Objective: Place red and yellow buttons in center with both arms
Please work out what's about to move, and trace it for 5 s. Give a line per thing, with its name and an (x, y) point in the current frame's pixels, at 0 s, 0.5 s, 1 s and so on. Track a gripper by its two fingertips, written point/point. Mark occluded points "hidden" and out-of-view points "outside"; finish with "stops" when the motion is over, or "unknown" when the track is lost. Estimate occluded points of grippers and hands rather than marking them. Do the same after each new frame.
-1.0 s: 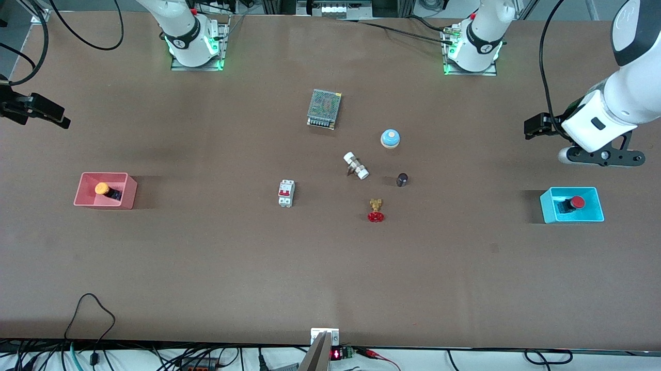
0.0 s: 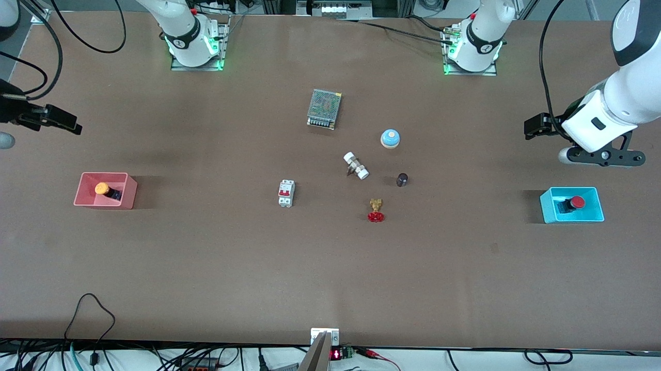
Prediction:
red push button: (573, 204) (573, 204) (573, 204) (573, 204) (573, 204) (573, 204) (573, 204) (576, 208) (580, 203) (546, 198) hidden
robot's left gripper: (528, 136)/(568, 139) (529, 139)/(569, 137) (554, 165)/(594, 158) (571, 195)/(607, 193) (563, 201)/(596, 202) (566, 204)/(593, 205) (565, 204)/(584, 204) (573, 208)/(587, 209) (588, 199)/(604, 201) (524, 196)/(538, 198) (460, 194)/(474, 194)
robot's right gripper: (41, 128)/(78, 131) (52, 159)/(85, 165) (68, 185)/(98, 188) (81, 188)/(110, 188) (83, 189)/(111, 189) (91, 189)/(115, 189) (95, 189)/(115, 189) (97, 190)/(114, 190) (97, 191)/(114, 191) (100, 190)/(115, 190) (104, 191)/(114, 191)

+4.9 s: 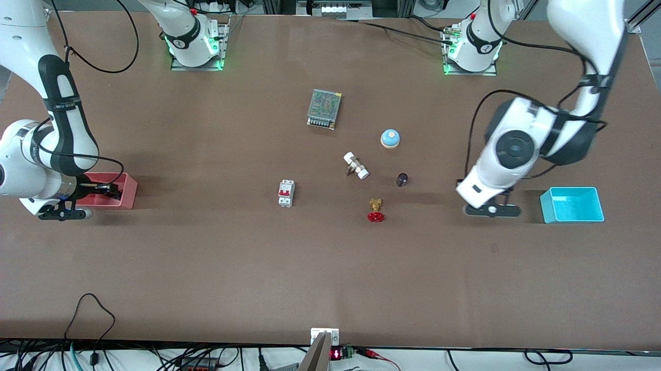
yellow push button: (107, 191) (102, 190) (113, 193) (173, 197) (213, 200) (223, 201) (233, 202) (240, 202) stops
robot's left gripper: (470, 193)/(485, 193) (449, 195)/(462, 194) (443, 193)/(456, 193) (436, 193)/(462, 191) (452, 198)/(483, 196) (489, 200)/(527, 200) (527, 183)/(570, 188) (552, 161)/(594, 168) (546, 145)/(590, 152) stops
robot's right gripper: (103, 191)/(114, 191) (93, 189)/(104, 188) (100, 190)/(112, 191) (181, 197)/(192, 199) (214, 201)/(224, 205) (236, 200)/(246, 203) (235, 200)/(245, 204) (224, 201)/(250, 210) (182, 183)/(211, 194) (91, 176)/(126, 182) (7, 154)/(47, 158)

